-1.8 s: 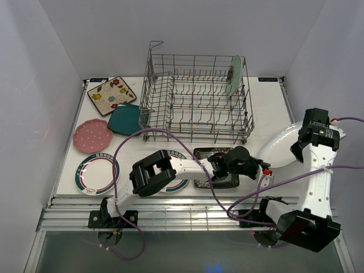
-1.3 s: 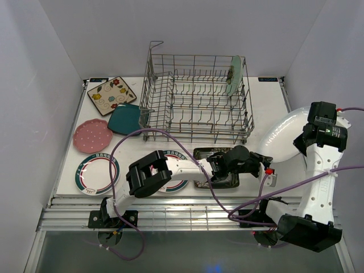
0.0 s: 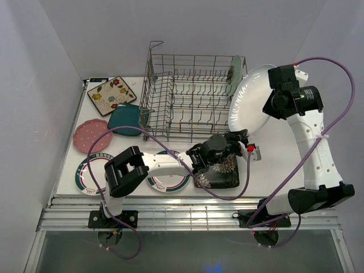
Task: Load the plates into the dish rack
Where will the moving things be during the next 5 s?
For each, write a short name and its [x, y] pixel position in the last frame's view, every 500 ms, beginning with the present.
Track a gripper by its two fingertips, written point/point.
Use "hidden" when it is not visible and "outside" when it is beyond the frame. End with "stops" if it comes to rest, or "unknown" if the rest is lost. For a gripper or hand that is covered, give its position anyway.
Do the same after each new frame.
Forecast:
white oval plate: [254, 101] [248, 102] [242, 104] [242, 106] [243, 107] [244, 107] [245, 110] [246, 112] stops
robot's left gripper: [248, 131]/[248, 133] [243, 131]/[244, 132] [243, 132]/[244, 133] [249, 130]/[249, 131] [256, 122]/[257, 123] [261, 117]/[262, 119] [261, 120]/[262, 121] [261, 119]/[262, 120] [261, 118]/[262, 119] [265, 119]/[266, 120] [263, 116]/[264, 118]
robot's right gripper: [271, 113]/[271, 113] [262, 108]/[263, 108] [259, 106]/[259, 106] [261, 102]/[261, 102] [262, 94]/[262, 94] [267, 90]/[267, 90] [265, 94]/[265, 94] [263, 95]/[263, 95] [256, 86]/[260, 86] [254, 76]/[259, 76] [248, 69]/[263, 71]

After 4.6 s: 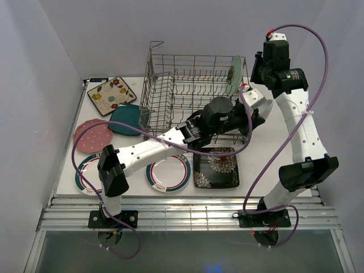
white oval plate: [249, 114] [248, 113] [247, 112] [244, 110] [245, 103] [246, 98] [247, 97] [247, 93] [246, 91] [247, 90] [246, 94]
robot's left gripper: [265, 119]/[265, 120] [263, 116]/[263, 117] [262, 115]/[263, 116] [260, 110]/[261, 110] [262, 99]/[263, 99] [262, 87]/[263, 88] [266, 86]/[268, 86] [262, 76]/[263, 77] [259, 75]/[260, 75] [261, 72]/[263, 72] [263, 76]/[264, 76]
robot's right gripper: [254, 76]/[260, 76] [248, 69]/[263, 71] [263, 67]/[284, 73] [268, 98]/[287, 106] [260, 122]/[278, 128] [259, 119]/[273, 126] [260, 118]/[275, 125] [262, 121]/[276, 128] stops

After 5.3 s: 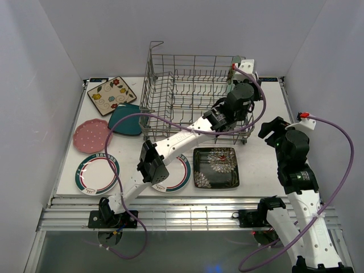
white oval plate: [245, 101] [240, 100] [236, 100] [235, 101] [235, 102] [237, 104] [240, 108] stops
robot's left gripper: [259, 80]/[260, 80] [254, 77]/[256, 77] [251, 82]/[252, 82] [250, 83]/[252, 83] [251, 84]/[252, 84] [252, 83]/[258, 82] [253, 81]/[258, 80] [240, 74]/[259, 76] [200, 76]/[223, 83] [164, 87]/[188, 100] [136, 102]/[161, 116]
robot's right gripper: [264, 123]/[278, 130] [265, 124]/[279, 131] [265, 125]/[279, 132] [265, 125]/[279, 132] [266, 126]/[279, 133] [265, 127]/[279, 133] [265, 127]/[279, 134] [264, 128]/[278, 134] [258, 136]/[273, 142] [239, 157]/[253, 162] [228, 164]/[241, 169]

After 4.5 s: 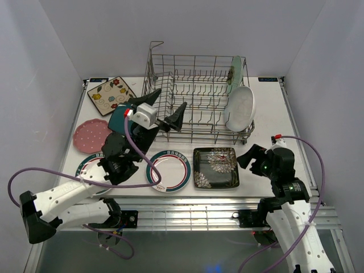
black square floral plate: [216, 168] [216, 168] [216, 168] [215, 168] [214, 167] [214, 168] [217, 171] [222, 169] [226, 162] [228, 143] [229, 114]
robot's left gripper: [162, 89]/[186, 101] [135, 103]/[160, 117] [131, 114]/[155, 127] [129, 122]/[153, 133] stops
robot's right gripper: [237, 158]/[251, 163] [228, 164]/[241, 169] [227, 168]/[237, 172] [228, 169]/[233, 171] [230, 170]/[231, 170] [231, 170]/[231, 170] [234, 171]/[235, 171] [240, 168]/[240, 168] [247, 160]/[247, 160] [250, 144]/[250, 144] [250, 112]/[251, 112]

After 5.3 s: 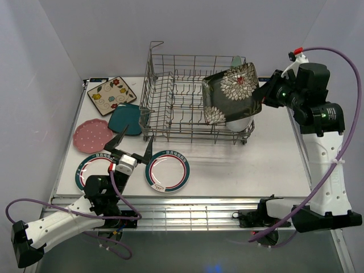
black square floral plate: [231, 94] [228, 79] [225, 77] [223, 74] [224, 70] [226, 67] [225, 68] [224, 69] [223, 69] stops
robot's right gripper: [253, 92]/[254, 92] [248, 77]/[248, 77] [238, 72]/[238, 72] [237, 67]/[237, 67] [229, 60]/[229, 60] [233, 60]/[234, 60] [233, 62]/[233, 62] [231, 62]/[231, 62] [227, 63]/[228, 63] stops

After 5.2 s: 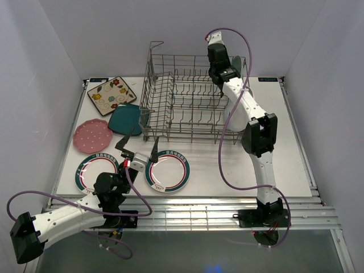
robot's right gripper: [227, 62]/[227, 62] [226, 65]/[228, 64] [221, 67]/[230, 65] [216, 62]/[230, 60] [214, 82]/[235, 80] [206, 122]/[225, 119] [195, 157]/[211, 153] [189, 169]/[203, 170] [183, 172]/[194, 173] [179, 171]/[187, 172] [178, 172]/[183, 174]

